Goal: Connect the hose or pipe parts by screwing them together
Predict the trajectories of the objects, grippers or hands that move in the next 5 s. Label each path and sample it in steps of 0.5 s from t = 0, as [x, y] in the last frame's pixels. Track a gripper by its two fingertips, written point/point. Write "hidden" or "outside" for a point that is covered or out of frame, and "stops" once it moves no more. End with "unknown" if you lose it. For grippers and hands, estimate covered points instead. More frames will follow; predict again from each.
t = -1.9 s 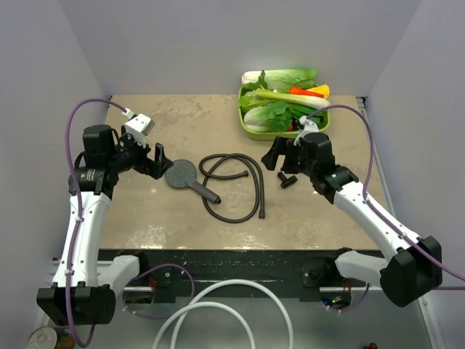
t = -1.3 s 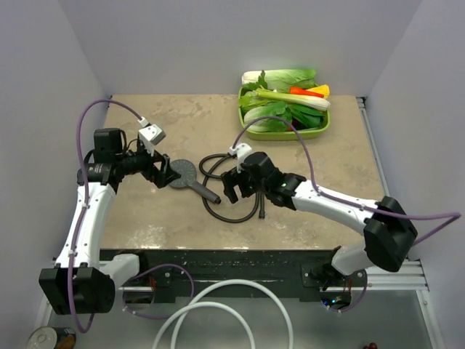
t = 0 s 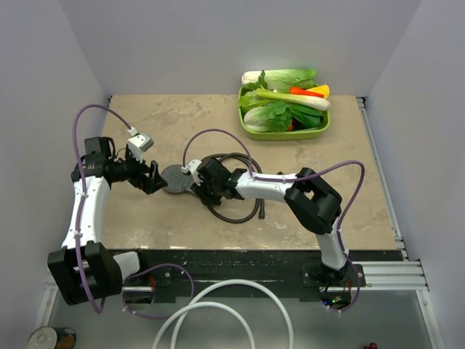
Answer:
grey shower head: [187, 185] [187, 180] [180, 184] [170, 187] [167, 192] [173, 195] [178, 198] [180, 203] [176, 191] [172, 191] [170, 191]
robot's left gripper: [152, 170]/[167, 183] [156, 180]/[170, 185] [157, 180]/[168, 181] [154, 180]/[159, 177] [162, 188]/[162, 186] [169, 189]/[169, 189] [176, 185]/[176, 184] [176, 186]/[179, 185] [172, 187]/[173, 185] [168, 187]/[169, 185] [167, 187]/[167, 185]
robot's right gripper: [205, 201]/[209, 195] [204, 199]/[210, 194] [192, 202]/[198, 198] [175, 206]/[182, 201] [176, 212]/[185, 205] [223, 182]/[240, 176] [256, 204]/[273, 201] [254, 206]/[271, 203] [259, 208]/[273, 207] [260, 210]/[260, 210] [250, 212]/[250, 212]

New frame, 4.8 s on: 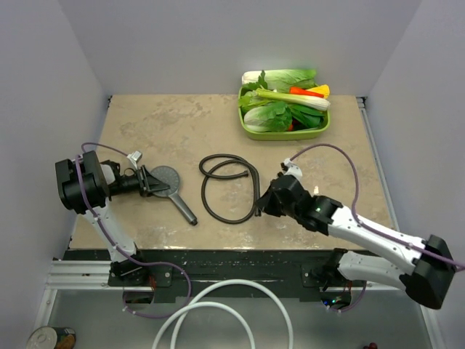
grey shower head: [172, 191] [168, 190] [164, 189] [163, 191] [164, 195] stops
robot's left gripper: [168, 187]/[169, 185] [165, 187]/[166, 185] [161, 186]/[161, 185] [158, 185]/[159, 184] [160, 190]/[161, 188] stops
robot's right gripper: [258, 204]/[259, 204] [236, 230]/[237, 230] [206, 221]/[230, 220] [232, 236]/[237, 210] [226, 232]/[223, 210] [222, 230]/[221, 221] [214, 229]/[214, 225] [200, 237]/[202, 233] [195, 235]/[197, 232] [201, 233]/[204, 230] [199, 229]/[201, 227]

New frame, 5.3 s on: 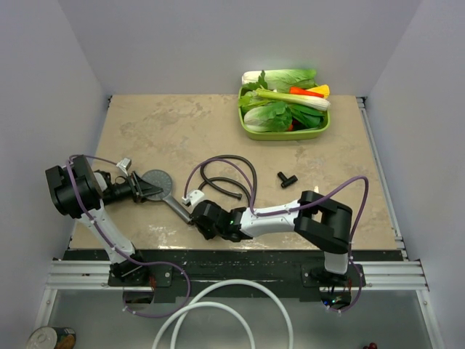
robot's right gripper: [201, 229]/[204, 226] [205, 229]/[208, 226] [203, 228]/[206, 225] [199, 226]/[202, 223] [199, 226]/[202, 223] [197, 225]/[200, 222] [196, 225]/[199, 223] [195, 223]/[198, 221] [193, 223]/[197, 221] [183, 218]/[199, 211] [180, 210]/[200, 192]

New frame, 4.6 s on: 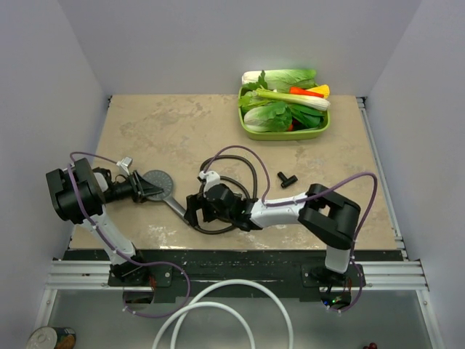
robot's right gripper: [185, 215]/[205, 206] [187, 227]/[200, 209] [194, 236]/[203, 219] [193, 227]/[201, 214] [193, 226]/[196, 220] [192, 223]/[195, 220] [186, 224]/[194, 217] [176, 206]/[194, 185] [190, 224]/[199, 208] [191, 227]/[196, 218] [192, 227]/[196, 220]

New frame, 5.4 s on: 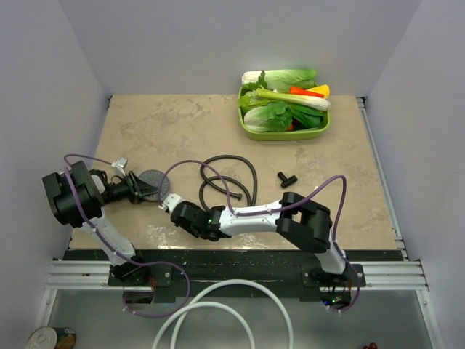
grey shower head: [163, 194] [163, 194] [163, 194] [163, 196] [161, 195] [159, 195] [160, 189] [163, 176] [164, 176] [166, 184] [165, 187]
robot's left gripper: [158, 191]/[160, 189] [158, 191]/[159, 188] [158, 188]/[159, 186] [157, 189]/[158, 187] [160, 194]/[160, 191] [156, 190]/[156, 188] [158, 192]/[158, 191] [163, 160]/[163, 160] [158, 168]/[159, 165] [160, 183]/[161, 180] [161, 186]/[161, 183]
robot's right gripper: [193, 225]/[196, 221] [192, 224]/[195, 221] [191, 222]/[193, 221] [189, 202]/[203, 184] [195, 231]/[205, 209] [192, 230]/[200, 211] [191, 227]/[201, 208] [181, 208]/[195, 189] [188, 215]/[201, 196] [196, 220]/[208, 201] [197, 221]/[204, 202]

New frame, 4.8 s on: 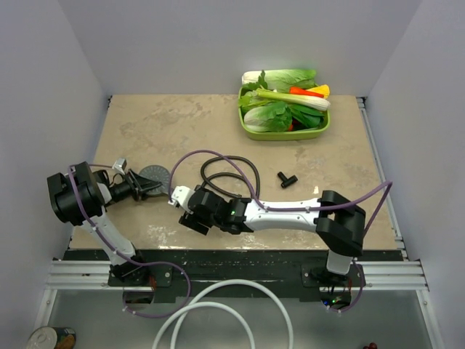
robot's right gripper: [197, 221]/[206, 201] [199, 218]/[204, 202] [202, 210]/[203, 205] [198, 211]/[201, 207] [195, 213]/[197, 211] [189, 201]/[200, 187] [190, 228]/[196, 202] [200, 220]/[205, 199] [201, 211]/[202, 206] [197, 211]/[199, 208] [190, 217]/[191, 216]

